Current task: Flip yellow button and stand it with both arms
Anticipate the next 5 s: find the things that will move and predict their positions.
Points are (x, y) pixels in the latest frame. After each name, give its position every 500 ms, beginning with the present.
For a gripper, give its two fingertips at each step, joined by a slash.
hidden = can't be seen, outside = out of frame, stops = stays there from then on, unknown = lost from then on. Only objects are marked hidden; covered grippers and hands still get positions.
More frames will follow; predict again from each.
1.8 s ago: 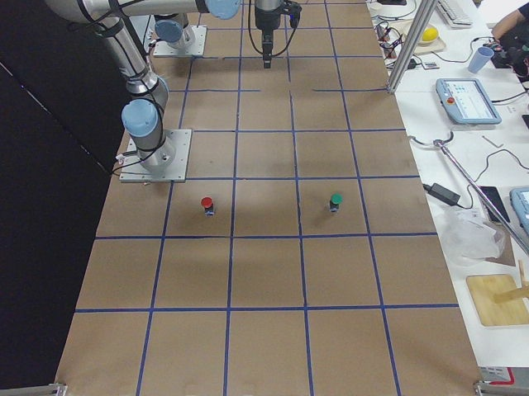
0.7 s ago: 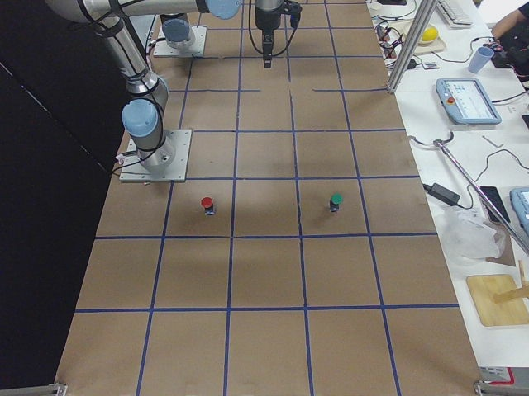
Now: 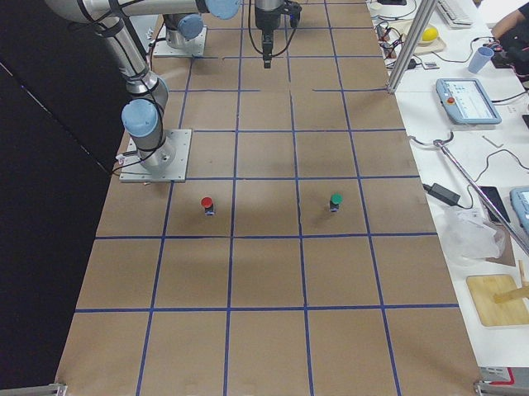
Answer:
robot's left gripper: outside outside/(274, 3) (279, 4)/(272, 11) (278, 6)/(272, 11) (277, 8)/(273, 10) (278, 6)/(276, 9) (287, 18)/(284, 19) (290, 27)/(289, 26) (285, 27)/(285, 22) (279, 19)/(279, 12) (278, 13)/(278, 5)
robot's right gripper: (268, 51)/(267, 68) (269, 52)/(268, 68) (268, 52)/(268, 68) (268, 52)/(267, 68) (268, 52)/(267, 68) (268, 52)/(267, 68) (268, 52)/(267, 68) (268, 52)/(267, 68) (271, 52)/(270, 68) (280, 57)/(276, 77) (289, 47)/(280, 75)

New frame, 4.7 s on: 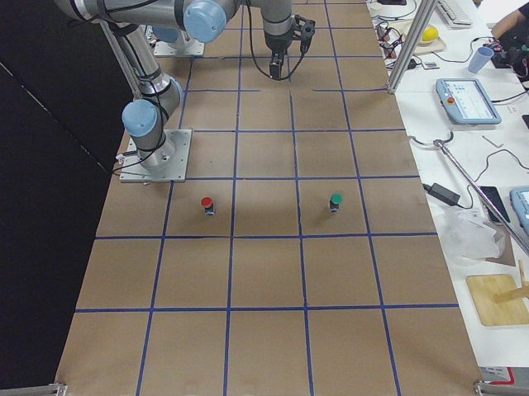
robot's left gripper: (279, 17)/(279, 10) (278, 11)/(279, 2) (277, 3)/outside (277, 0)/outside stops
robot's right gripper: (284, 55)/(278, 79) (290, 40)/(279, 68) (288, 10)/(273, 35) (290, 5)/(275, 27) outside/(268, 20) outside/(267, 14) outside/(269, 13) outside/(269, 13) outside/(269, 14) outside/(272, 10) outside/(275, 4)

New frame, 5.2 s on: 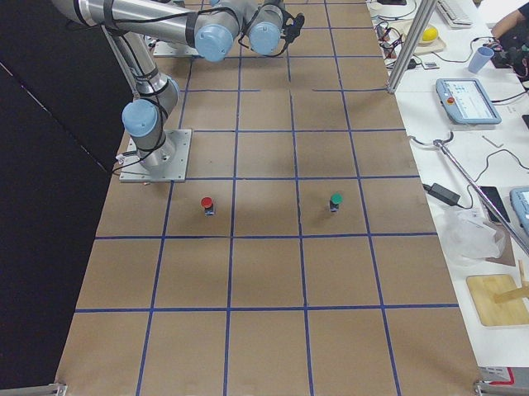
yellow push button: hidden hidden hidden hidden (255, 63) (261, 94) (267, 138) (269, 165) (270, 191) (267, 200) (265, 202)
robot's left gripper: outside outside (276, 4)/outside (283, 6)/outside (292, 16)/(299, 2) (293, 10)/(300, 9) outside outside stops
robot's right gripper: outside/(275, 4) outside/(276, 3) outside/(276, 3) outside/(270, 11) (260, 34)/(255, 45) (263, 88)/(259, 97) (275, 139)/(271, 147) (282, 177)/(278, 185) (274, 190)/(270, 198) (270, 195)/(267, 203) (270, 195)/(266, 205)

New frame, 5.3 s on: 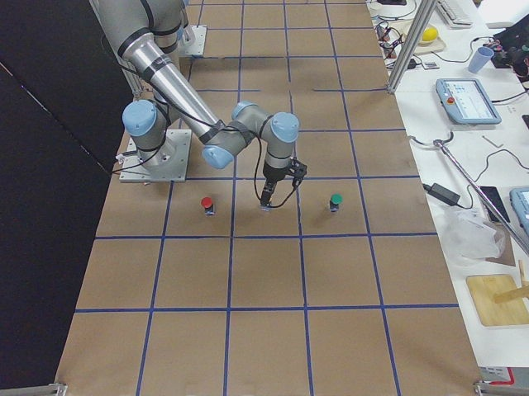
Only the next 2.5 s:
robot's right gripper: (272, 189)/(265, 205) (291, 158)/(286, 177) (300, 92)/(298, 109) (289, 53)/(288, 68) (289, 47)/(289, 62) (289, 45)/(289, 61)

